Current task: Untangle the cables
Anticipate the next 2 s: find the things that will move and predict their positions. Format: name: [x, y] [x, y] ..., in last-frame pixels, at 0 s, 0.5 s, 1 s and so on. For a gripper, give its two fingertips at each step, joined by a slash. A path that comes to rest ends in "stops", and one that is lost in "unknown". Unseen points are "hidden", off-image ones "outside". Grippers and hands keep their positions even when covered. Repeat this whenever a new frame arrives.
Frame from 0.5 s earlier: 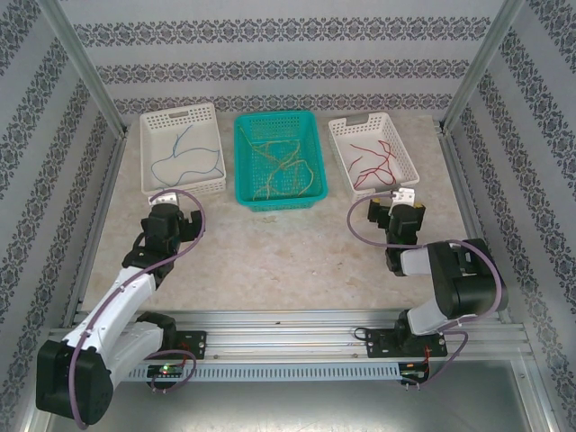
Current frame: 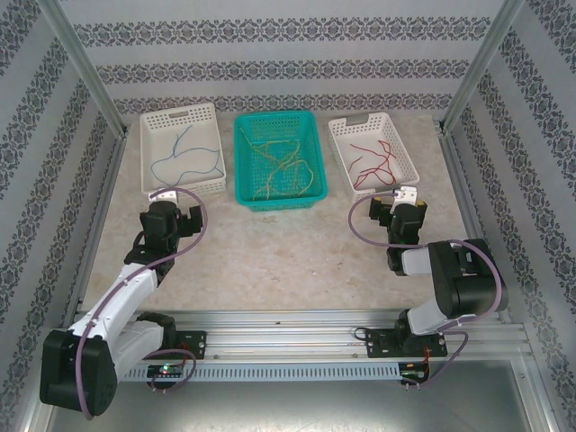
robot's left gripper: [157, 212]/[191, 208] [167, 210]/[198, 209] [166, 206]/[197, 204] [166, 202]/[197, 200] [166, 201]/[197, 200]

